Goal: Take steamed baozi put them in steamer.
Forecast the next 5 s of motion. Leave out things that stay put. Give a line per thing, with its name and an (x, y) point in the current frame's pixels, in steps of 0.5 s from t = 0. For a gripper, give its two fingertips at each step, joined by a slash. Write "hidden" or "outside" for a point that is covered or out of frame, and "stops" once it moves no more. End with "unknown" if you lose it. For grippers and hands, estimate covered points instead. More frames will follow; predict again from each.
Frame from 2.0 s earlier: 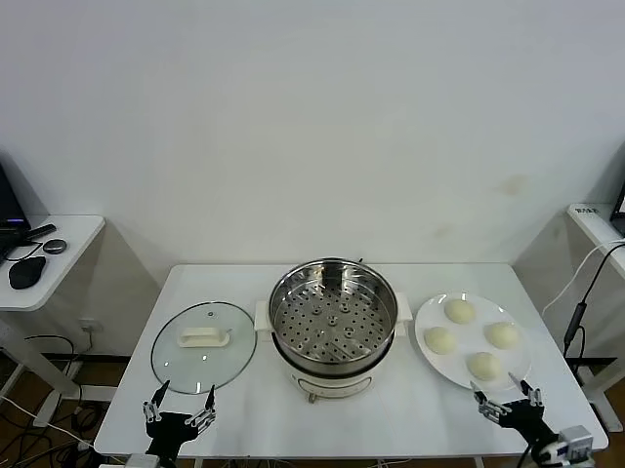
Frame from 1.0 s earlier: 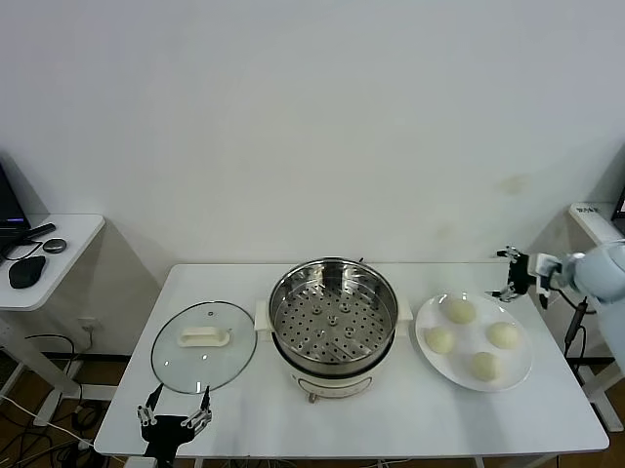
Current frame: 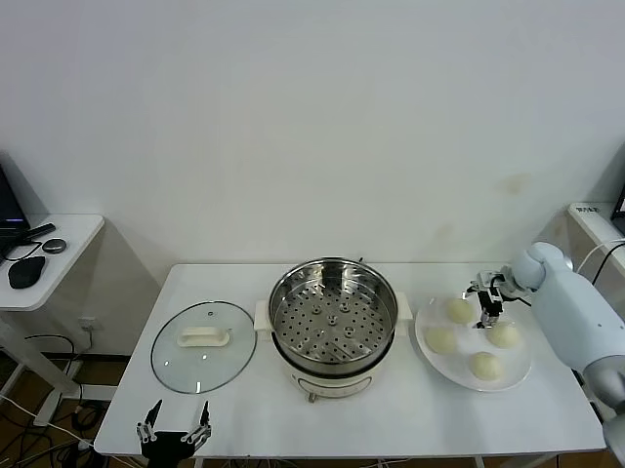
white baozi: (460, 311) (460, 311) (461, 307) (462, 298) (416, 243) (344, 243) (337, 258) (331, 273) (324, 288) stops
robot's left gripper: (160, 400)/(205, 402) (162, 402)/(207, 403) (162, 401)/(206, 403) (161, 394)/(205, 395) (156, 379)/(201, 378) (153, 380)/(198, 377) (150, 380)/(196, 376) (152, 381)/(197, 377) (153, 382)/(197, 378) (154, 380)/(198, 376) (157, 376)/(201, 372)
robot's right gripper: (460, 296)/(466, 326) (458, 295)/(463, 325) (457, 299)/(460, 321) (450, 268)/(451, 289) (373, 227)/(383, 250) (318, 243)/(340, 259) (311, 268)/(335, 277) (311, 282)/(334, 289) (306, 282)/(339, 294) (319, 235)/(349, 256) (398, 223)/(414, 255)

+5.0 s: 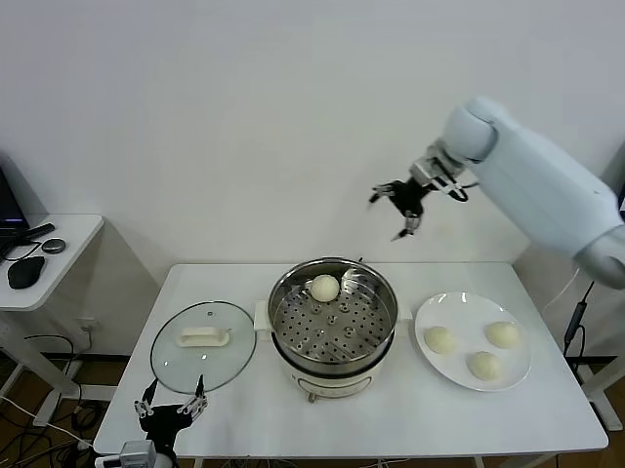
white baozi: (439, 339) (439, 339) (439, 339) (439, 339) (439, 339) (437, 339) (439, 335) (426, 317) (386, 287) (351, 278) (322, 300)
robot's left gripper: (157, 376)/(201, 372) (158, 379)/(201, 375) (156, 385)/(199, 381) (158, 386)/(201, 382) (159, 388)/(202, 384) (159, 388)/(202, 384) (161, 388)/(204, 384) (168, 377)/(211, 374) (166, 365)/(211, 363) (170, 356)/(215, 353) (174, 351)/(219, 348)
robot's right gripper: (398, 223)/(414, 255) (448, 279)/(455, 311) (443, 313)/(450, 345) (439, 323)/(445, 354) (437, 324)/(442, 355) (437, 325)/(441, 356) (438, 330)/(441, 348) (438, 288)/(440, 307) (383, 259)/(387, 279) (321, 288)/(324, 307) (295, 308)/(298, 330)

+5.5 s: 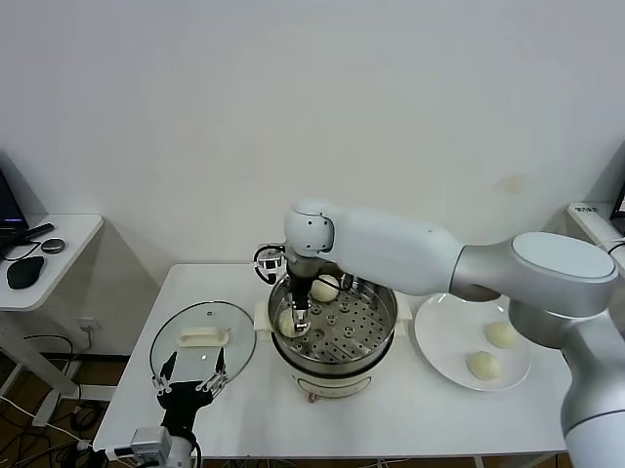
white baozi: (484, 366) (484, 366) (484, 366) (484, 366) (484, 366) (484, 366) (484, 364) (453, 332) (416, 292) (378, 252) (343, 286)
robot's left gripper: (175, 350)/(220, 347) (177, 354)/(221, 351) (176, 364)/(219, 361) (176, 372)/(219, 369) (173, 377)/(217, 374) (174, 378)/(217, 375) (175, 378)/(218, 375) (178, 375)/(221, 372) (174, 367)/(217, 363) (169, 361)/(213, 356) (168, 360)/(212, 354)
robot's right gripper: (292, 296)/(296, 329) (352, 248)/(355, 283) (446, 275)/(451, 310) (488, 327)/(498, 363) (493, 344)/(502, 379) (479, 347)/(488, 381) (476, 349)/(484, 380) (479, 347)/(484, 366) (430, 277)/(435, 296) (350, 250)/(362, 269) (322, 293)/(344, 304)

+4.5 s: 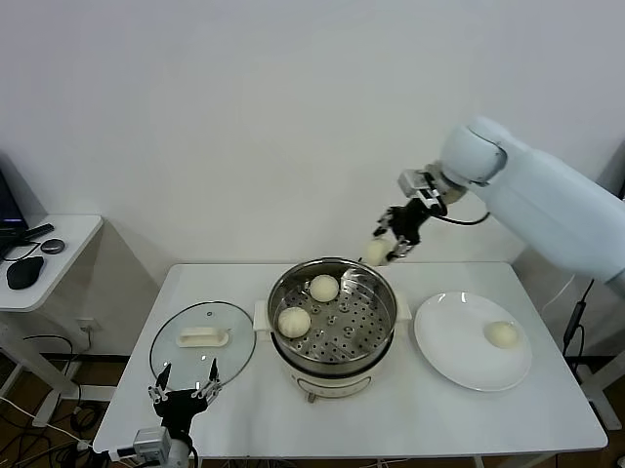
white baozi: (378, 252) (343, 286) (336, 320) (333, 344) (325, 344) stops
robot's left gripper: (169, 361)/(213, 356) (168, 360)/(212, 354) (168, 360)/(212, 354) (169, 360)/(212, 354) (170, 361)/(213, 355) (172, 359)/(215, 354) (169, 359)/(212, 353) (165, 369)/(208, 363) (162, 373)/(206, 367) stops
robot's right gripper: (350, 250)/(362, 269) (322, 293)/(344, 304) (321, 330)/(344, 333) (319, 350)/(342, 350) (305, 342)/(340, 345) (324, 285)/(360, 307) (418, 237)/(430, 272) (492, 270)/(499, 303) (506, 304)/(514, 336) (493, 313)/(500, 344) (493, 317)/(499, 348)

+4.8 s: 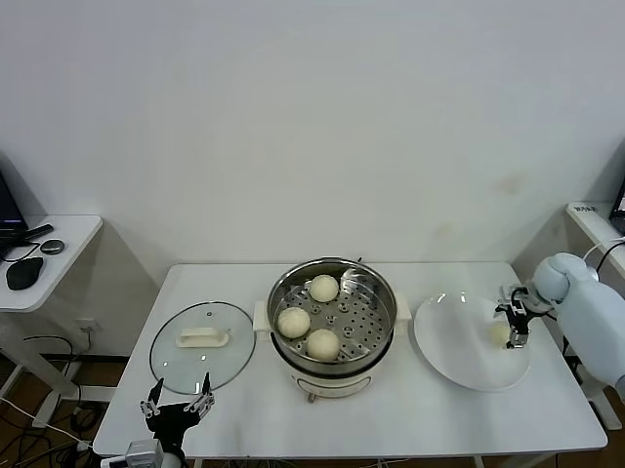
white baozi: (502, 334) (502, 334) (502, 333) (497, 317) (454, 277) (400, 269) (363, 286) (360, 300) (361, 309) stops
robot's left gripper: (162, 376)/(206, 371) (162, 377)/(206, 371) (162, 377)/(206, 371) (167, 374)/(210, 369) (169, 362)/(213, 358) (167, 355)/(210, 350) stops
robot's right gripper: (494, 317)/(501, 348) (494, 319)/(501, 349) (497, 322)/(502, 348) (495, 310)/(499, 334) (441, 256)/(447, 280) (375, 258)/(385, 284) (358, 282)/(367, 307) (358, 292)/(365, 317) (357, 297)/(363, 322) (359, 291)/(365, 325) (361, 222)/(352, 255)

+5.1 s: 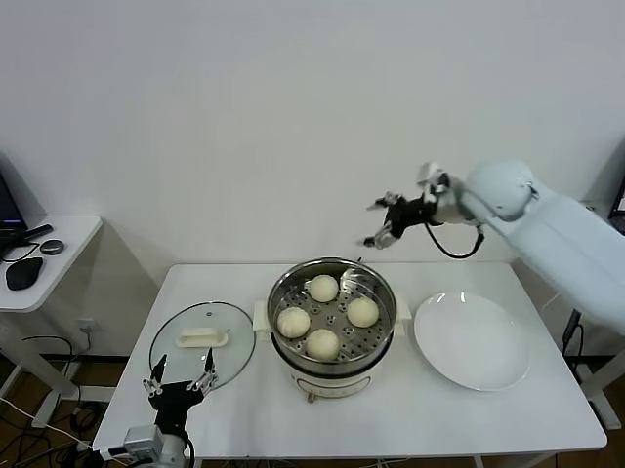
robot's left gripper: (165, 352)/(209, 346) (160, 341)/(205, 336) (154, 335)/(200, 332) (141, 314)/(181, 325) (180, 318)/(190, 341) (187, 323)/(196, 346) (186, 315)/(194, 338) (186, 310)/(193, 332) (186, 305)/(194, 326) (187, 297)/(195, 319) (187, 304)/(192, 317)
robot's right gripper: (366, 202)/(353, 234) (450, 165)/(418, 178) (485, 270)/(453, 268) (487, 312)/(455, 308) (480, 325)/(448, 321) (474, 331)/(441, 328) (459, 340)/(427, 338) stops

